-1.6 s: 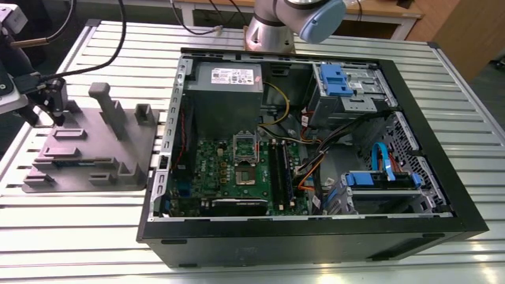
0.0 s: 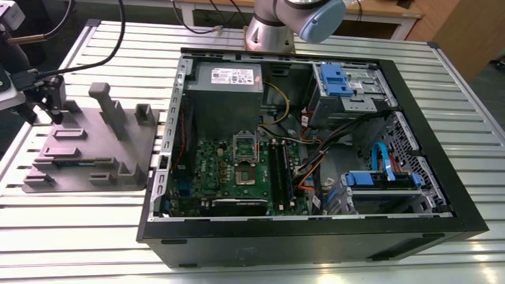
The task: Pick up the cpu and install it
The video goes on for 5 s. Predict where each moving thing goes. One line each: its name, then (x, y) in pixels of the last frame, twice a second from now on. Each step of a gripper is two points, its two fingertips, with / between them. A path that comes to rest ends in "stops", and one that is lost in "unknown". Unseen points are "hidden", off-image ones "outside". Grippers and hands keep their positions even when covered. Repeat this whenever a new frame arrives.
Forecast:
square silver CPU chip: (43, 118) (42, 118) (39, 116) (37, 113) (35, 110) (35, 110) (32, 106) (29, 103) (26, 99) (22, 96) (19, 92)
gripper: (61, 124)/(39, 124) (59, 123)/(37, 123) (58, 121)/(36, 121) (55, 118)/(33, 118) (54, 116)/(31, 116) (54, 116)/(31, 116) (51, 113)/(28, 113) (49, 110)/(25, 110) (46, 106)/(22, 107) (43, 103)/(18, 103) (39, 99)/(14, 99)

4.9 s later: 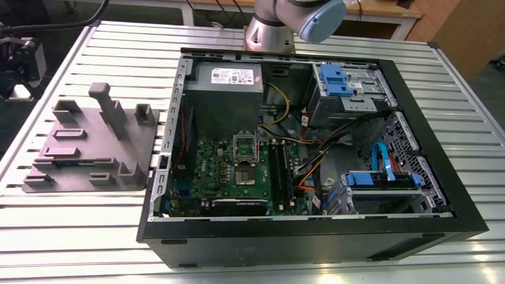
square silver CPU chip: (20, 93) (16, 89) (13, 85) (10, 82) (8, 78) (7, 76) (8, 75) (9, 74) (10, 73) (17, 73) (23, 74)
gripper: (40, 99)/(15, 100) (36, 95)/(11, 95) (33, 91)/(7, 91) (30, 88)/(3, 88) (27, 84)/(0, 84) (27, 84)/outside (30, 84)/(3, 84) (33, 84)/(6, 84) (31, 81)/(4, 81) (38, 81)/(11, 81) (45, 81)/(18, 81)

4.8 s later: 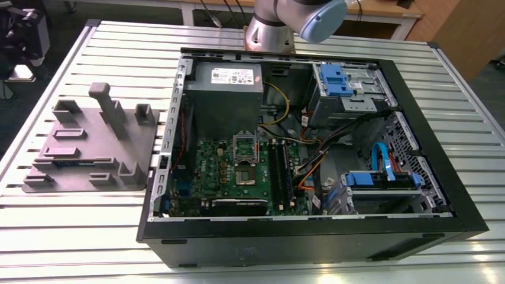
square silver CPU chip: (21, 73) (26, 74) (31, 74) (36, 74) (41, 75) (47, 76) (54, 77) (60, 78) (67, 79) (76, 80) (87, 80)
gripper: (42, 81)/(15, 81) (48, 81)/(21, 81) (53, 81)/(27, 81) (58, 82)/(31, 81) (61, 82)/(35, 82) (61, 84)/(35, 84) (64, 86)/(37, 86) (72, 86)/(46, 86) (83, 87)/(56, 87) (93, 87)/(67, 87) (103, 87)/(77, 87)

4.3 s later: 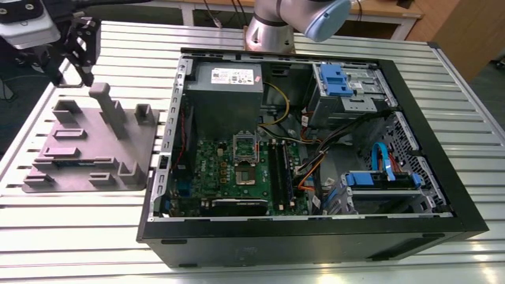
square silver CPU chip: (71, 80) (82, 80) (94, 80) (105, 81) (117, 81) (118, 83) (120, 85) (128, 85) (140, 86) (152, 86) (163, 87)
gripper: (89, 87)/(63, 87) (99, 87)/(73, 87) (108, 87)/(82, 87) (116, 87)/(90, 87) (133, 88)/(108, 88) (133, 90)/(107, 89) (134, 91)/(109, 91) (143, 92)/(118, 91) (153, 92)/(128, 91) (165, 92)/(140, 92) (178, 93)/(153, 92)

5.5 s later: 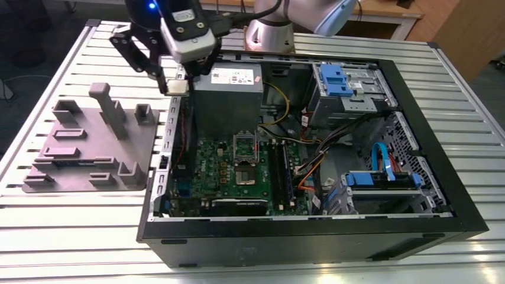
square silver CPU chip: (178, 88) (191, 88) (203, 89) (215, 89) (227, 90) (240, 90) (253, 91) (266, 91) (270, 92) stops
gripper: (192, 94)/(167, 93) (205, 94)/(181, 94) (216, 95)/(192, 94) (228, 95)/(204, 94) (241, 95)/(217, 95) (253, 96)/(230, 95) (266, 96)/(243, 95) (278, 96)/(255, 96) (282, 97)/(259, 96) stops

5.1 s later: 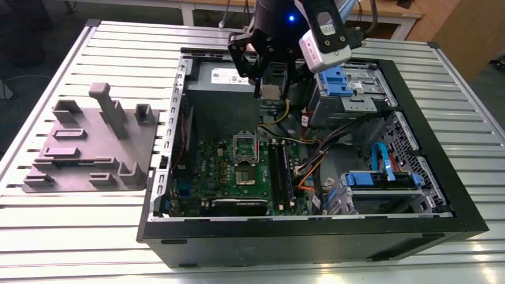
square silver CPU chip: (271, 93) (270, 96) (269, 100) (268, 103) (267, 106) (266, 112) (265, 117) (264, 119) (261, 126) (259, 132) (258, 135)
gripper: (282, 98)/(259, 96) (282, 98)/(259, 96) (281, 99)/(258, 97) (278, 105)/(256, 103) (278, 112)/(255, 111) (278, 117)/(255, 116) (277, 121)/(254, 121) (276, 124)/(254, 124) (273, 132)/(251, 132) (270, 136)/(248, 137) (269, 142)/(248, 142)

